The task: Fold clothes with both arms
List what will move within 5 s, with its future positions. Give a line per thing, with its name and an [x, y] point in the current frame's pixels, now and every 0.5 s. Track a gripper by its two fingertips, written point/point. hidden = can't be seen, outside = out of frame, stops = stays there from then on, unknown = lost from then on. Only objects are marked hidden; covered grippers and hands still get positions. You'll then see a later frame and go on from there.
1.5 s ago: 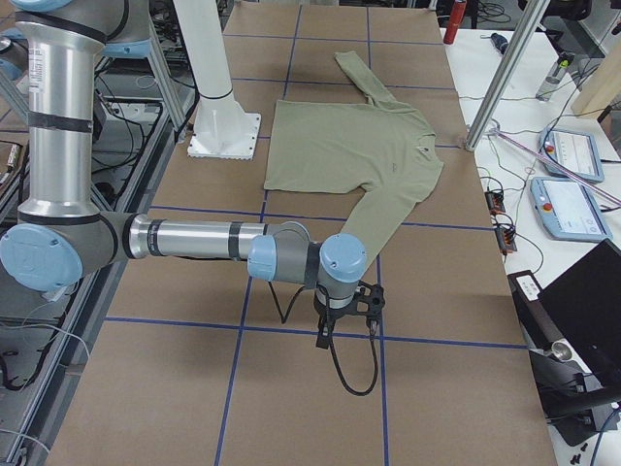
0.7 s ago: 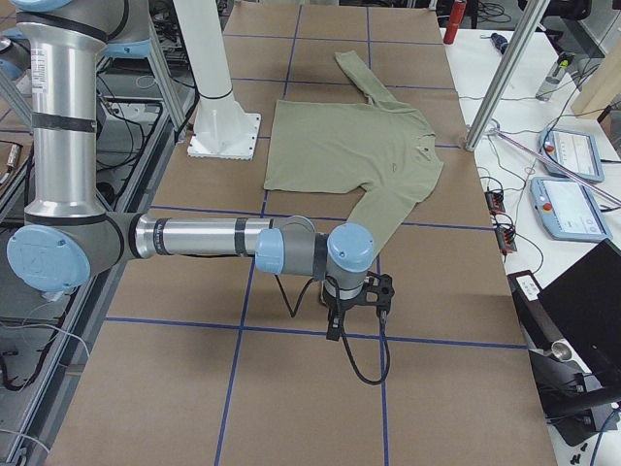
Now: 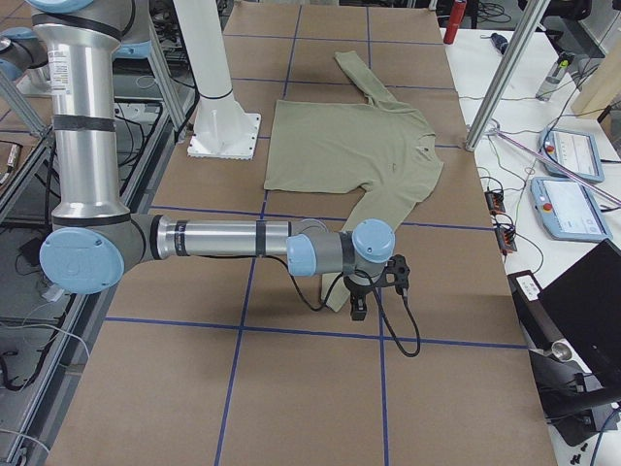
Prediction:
robot's right gripper: [352, 282]/[354, 314] [346, 277]/[350, 307] [341, 278]/[344, 306] [332, 284]/[333, 311] [332, 286]/[333, 313] [332, 288]/[333, 311] [330, 291]/[331, 313] [328, 289]/[329, 316] [328, 289]/[330, 315] [329, 299]/[329, 305] [329, 290]/[329, 293]

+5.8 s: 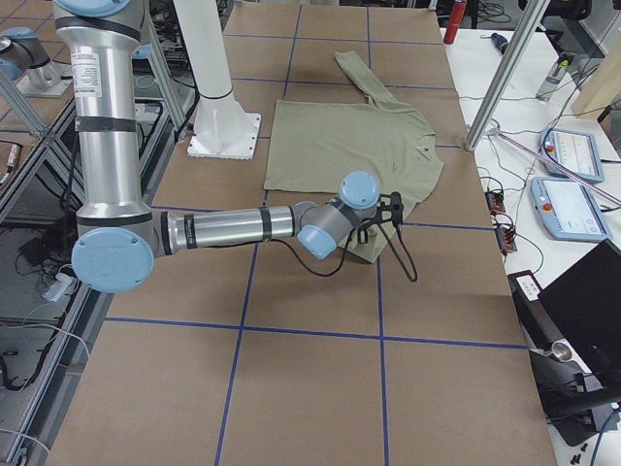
robot's left gripper: outside/[365, 5] outside/[366, 4] outside/[366, 5] outside/[365, 6] outside/[365, 6] outside/[365, 6] outside/[365, 6] outside/[366, 7] [376, 7]/[374, 13] [366, 28]/[366, 34] [351, 42]/[353, 49]
robot's right gripper: [360, 230]/[360, 231] [391, 153]/[391, 154] [404, 99]/[404, 100] [387, 68]/[387, 69] [380, 81]/[380, 82] [382, 95]/[382, 96] [369, 94]/[370, 96] [359, 86]/[365, 98] [366, 83]/[370, 97] [377, 101]/[378, 116] [380, 145]/[382, 163]

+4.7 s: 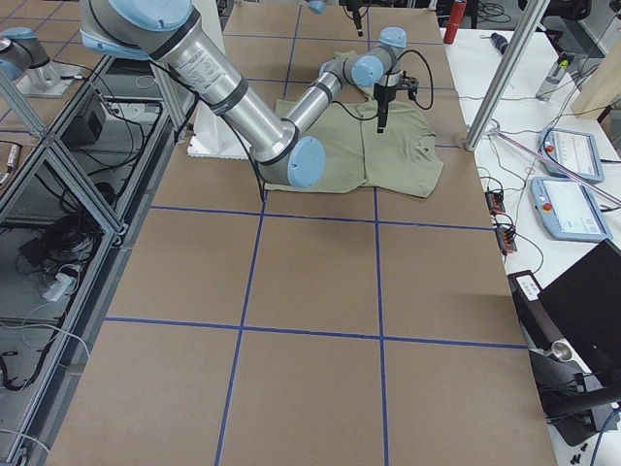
robot's left gripper: [360, 32]/[361, 38] [348, 47]/[351, 54] [346, 51]/[349, 59] [345, 52]/[348, 59] [346, 54]/[348, 58] [348, 55]/[348, 56] [347, 52]/[348, 52] [358, 52]/[358, 52] [382, 55]/[382, 56] [405, 52]/[405, 52] [403, 88]/[404, 88]
robot's right gripper: [379, 116]/[380, 131] [380, 156]/[383, 175] [379, 165]/[383, 185] [379, 162]/[383, 183] [379, 161]/[383, 182] [379, 161]/[382, 181] [379, 162]/[383, 183] [367, 176]/[369, 197] [351, 196]/[353, 219] [346, 209]/[347, 232] [347, 213]/[348, 237]

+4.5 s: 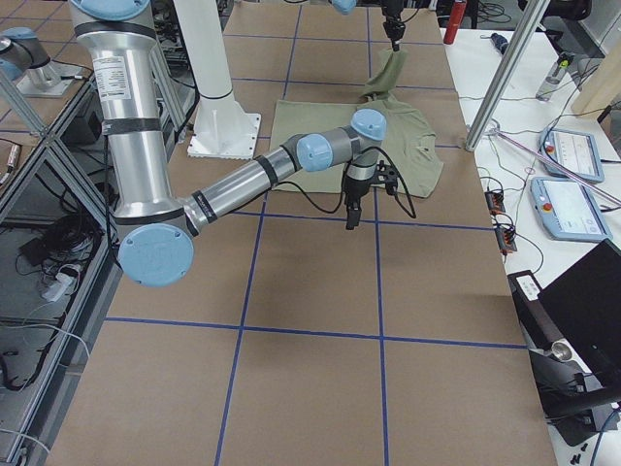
robot's left gripper: [406, 53]/[406, 53] [402, 91]/[403, 91] [397, 124]/[397, 124] [373, 149]/[374, 150] [364, 155]/[373, 157] [362, 132]/[372, 135] [350, 92]/[354, 96] [339, 73]/[341, 77] stops
robot's right gripper: [346, 210]/[347, 233] [347, 213]/[348, 237] [348, 212]/[349, 235] [348, 209]/[349, 233] [348, 204]/[349, 228] [351, 193]/[351, 217] [333, 179]/[329, 202] [300, 170]/[294, 190] [280, 167]/[274, 186] [276, 171]/[270, 189] [274, 173]/[267, 191]

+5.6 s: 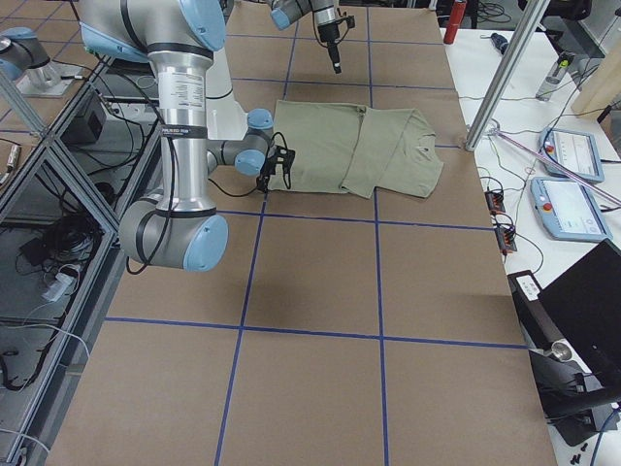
robot's left gripper: [337, 71]/[339, 75] [337, 70]/[338, 73] [337, 70]/[338, 73] [337, 70]/[338, 73] [336, 70]/[338, 73] [312, 81]/[316, 87] [289, 91]/[294, 99] [284, 94]/[288, 103] [281, 98]/[285, 106] stops
robot's right gripper: [273, 175]/[266, 192] [273, 177]/[266, 192] [272, 181]/[267, 192] [270, 181]/[267, 187] [270, 177]/[270, 178] [275, 173]/[275, 174] [278, 172]/[277, 172] [280, 171]/[279, 172] stops

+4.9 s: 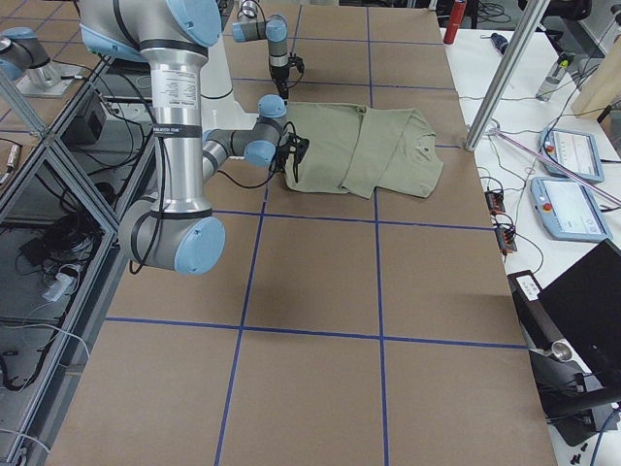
olive green long-sleeved shirt: [358, 149] [358, 149] [358, 149] [358, 149] [357, 148] [354, 147] [344, 144] [340, 143] [343, 144] [346, 145] [348, 146]
robot's left gripper: [282, 101]/[284, 106] [282, 101]/[284, 106] [281, 102]/[283, 107] [281, 103]/[283, 106] [281, 103]/[282, 103] [278, 92]/[278, 92] [262, 82]/[262, 83] [243, 73]/[243, 73] [258, 72]/[259, 72] [290, 68]/[290, 68] [318, 66]/[318, 66]
robot's right gripper: [283, 171]/[282, 172] [284, 171]/[283, 172] [284, 171]/[284, 172] [285, 171]/[284, 172] [285, 171]/[284, 172] [278, 168]/[278, 169] [258, 162]/[257, 163] [245, 148]/[245, 149] [272, 145]/[271, 146] [303, 142]/[302, 142] [326, 144]/[325, 145]

